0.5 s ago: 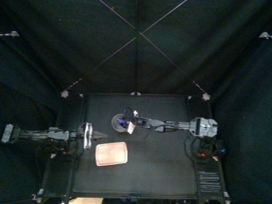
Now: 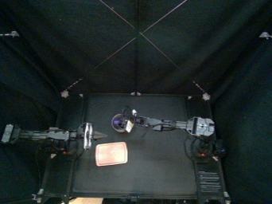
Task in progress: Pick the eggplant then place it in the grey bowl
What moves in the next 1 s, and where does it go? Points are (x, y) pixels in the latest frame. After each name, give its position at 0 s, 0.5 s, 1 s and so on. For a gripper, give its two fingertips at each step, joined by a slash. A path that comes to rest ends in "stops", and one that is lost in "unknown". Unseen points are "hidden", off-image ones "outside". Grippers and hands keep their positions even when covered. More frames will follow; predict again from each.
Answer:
right gripper: (120, 120)/(118, 125) (138, 118)/(137, 128) (161, 131)/(162, 142)

